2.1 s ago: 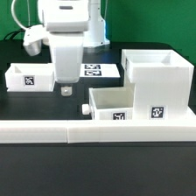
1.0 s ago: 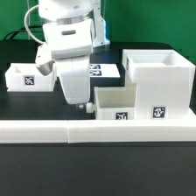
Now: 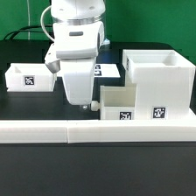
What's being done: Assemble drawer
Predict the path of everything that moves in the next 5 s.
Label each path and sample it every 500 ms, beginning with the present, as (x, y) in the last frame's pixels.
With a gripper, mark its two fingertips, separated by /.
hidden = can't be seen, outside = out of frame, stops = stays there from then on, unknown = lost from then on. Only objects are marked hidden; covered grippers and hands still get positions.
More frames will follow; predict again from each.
large white drawer with knob: (121, 105) (121, 105) (121, 105) (122, 105) (122, 106) (126, 106) (132, 106) (132, 106) (132, 106) (138, 106) (144, 106)
robot gripper: (85, 111)/(84, 95) (86, 113)/(85, 96) (86, 114)/(87, 97) (86, 115)/(86, 98) (81, 115)/(82, 98) (88, 115)/(88, 98) (106, 114)/(104, 98) (97, 113)/(96, 96) (89, 111)/(89, 95) (98, 112)/(97, 96) (106, 113)/(104, 96)

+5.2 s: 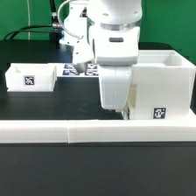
robot gripper: (109, 113)/(107, 97) (87, 114)/(88, 98) (70, 103)/(71, 87) (67, 98)/(68, 82) (52, 94)/(69, 80) (50, 88)/(76, 80) (49, 85)/(81, 81) (40, 72)/(72, 68) (40, 72)/(72, 69) (40, 70)/(71, 68) (37, 73)/(68, 72)

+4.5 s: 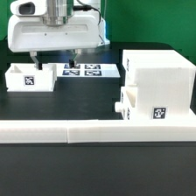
small white drawer with knob: (31, 77) (31, 77) (31, 77) (31, 77) (35, 78) (40, 77) (46, 75) (49, 77) (56, 80) (67, 85) (74, 84)
robot gripper: (40, 70)/(71, 68) (37, 73)/(68, 72) (41, 80)/(71, 78) (48, 79)/(65, 78) (53, 79)/(60, 78) (58, 78)/(63, 77) (66, 73)/(71, 72) (67, 73)/(72, 72) (67, 77)/(72, 74) (70, 81)/(72, 77) (67, 82)/(68, 78)

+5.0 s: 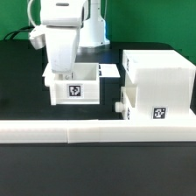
small white drawer with knob: (74, 84) (79, 89) (81, 88) (82, 88) (89, 88) (100, 87) (101, 88) (102, 89) (102, 89) (102, 88) (106, 87)
robot gripper: (67, 82)/(68, 78) (67, 86)/(68, 83) (70, 85)/(71, 82) (72, 85)/(73, 82) (79, 85)/(79, 82) (89, 85)/(89, 81) (90, 86)/(90, 82) (90, 86)/(90, 82) (90, 86)/(89, 82) (90, 86)/(89, 82) (93, 85)/(92, 81)

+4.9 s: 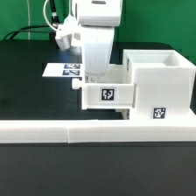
small white drawer with knob: (106, 87) (108, 87) (108, 88) (108, 88) (109, 88) (110, 88) (116, 87) (122, 87) stops
robot gripper: (92, 85)/(92, 81) (94, 85)/(93, 82) (95, 85)/(94, 82) (94, 86)/(93, 82) (95, 86)/(94, 82) (95, 85)/(94, 82) (100, 85)/(98, 82) (105, 86)/(102, 81) (105, 88)/(100, 75) (102, 79)/(97, 64) (93, 69)/(89, 55)

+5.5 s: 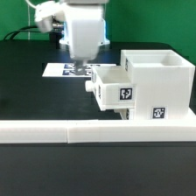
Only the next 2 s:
small white drawer with knob: (121, 88) (125, 87) (130, 87) (146, 87) (150, 87)
robot gripper: (80, 74)/(80, 61) (85, 81)/(84, 67) (89, 88)/(88, 73) (107, 91)/(103, 76) (98, 90)/(94, 76)

